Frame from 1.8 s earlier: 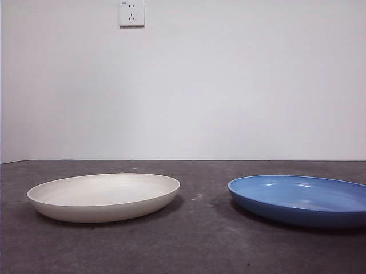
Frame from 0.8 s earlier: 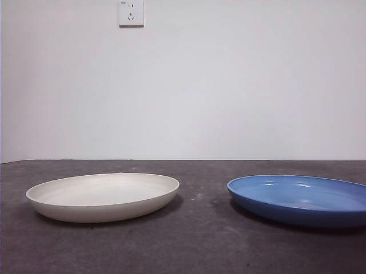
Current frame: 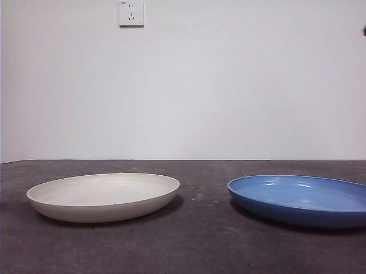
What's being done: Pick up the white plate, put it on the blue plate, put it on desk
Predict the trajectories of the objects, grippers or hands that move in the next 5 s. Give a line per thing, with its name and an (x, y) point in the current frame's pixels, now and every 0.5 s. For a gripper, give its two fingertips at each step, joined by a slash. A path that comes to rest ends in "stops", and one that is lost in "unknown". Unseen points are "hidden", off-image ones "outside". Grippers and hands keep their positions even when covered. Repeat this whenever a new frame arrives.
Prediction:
left gripper: outside (39, 9)/(36, 15) (29, 26)/(27, 31) (20, 41)/(18, 45) (26, 50)/(10, 62) (60, 81)/(0, 118) (71, 127)/(11, 170) (76, 154)/(16, 196) (74, 171)/(25, 206) (64, 184)/(31, 204) (51, 196)/(35, 201)
right gripper: (364, 30)/(365, 35) (341, 13)/(345, 19) (353, 23)/(357, 28) (362, 30)/(365, 34) outside outside outside outside outside outside outside

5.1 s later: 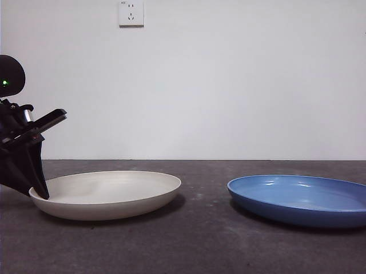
white plate: (105, 195) (127, 159) (183, 136) (242, 133) (295, 158) (308, 177) (305, 189) stops
left gripper: (47, 199)/(37, 199) (69, 153)/(58, 157) (120, 130)/(114, 141) (172, 126)/(170, 140) (219, 147)/(217, 161) (239, 159)/(231, 173) (256, 156)/(216, 177) (240, 111)/(185, 135) outside outside outside

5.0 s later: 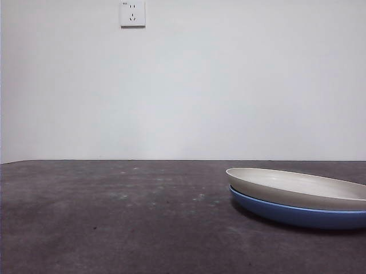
white plate: (305, 191) (305, 191) (305, 191) (305, 191) (305, 191) (300, 193) (299, 193) (280, 174) (226, 151) (185, 185) (186, 195)
blue plate: (308, 203) (308, 203) (308, 203) (308, 203) (308, 203) (303, 205) (302, 205) (282, 186) (228, 164) (187, 198) (188, 208)
right gripper: outside (341, 115)/(365, 143) (335, 148)/(365, 176) (336, 173)/(365, 198) (346, 191)/(365, 207) (365, 198)/(365, 204) (365, 197)/(365, 203) (344, 172)/(353, 175) (291, 151)/(300, 155) (254, 184)/(264, 185) (253, 196)/(265, 198)

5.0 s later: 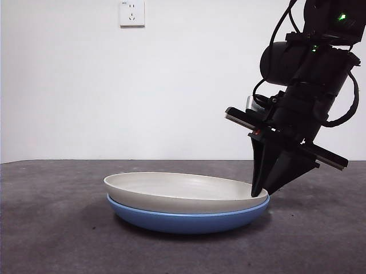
right gripper: (254, 196)/(264, 197) (238, 182)/(290, 201) (262, 76)/(326, 100) outside outside outside outside outside outside outside outside

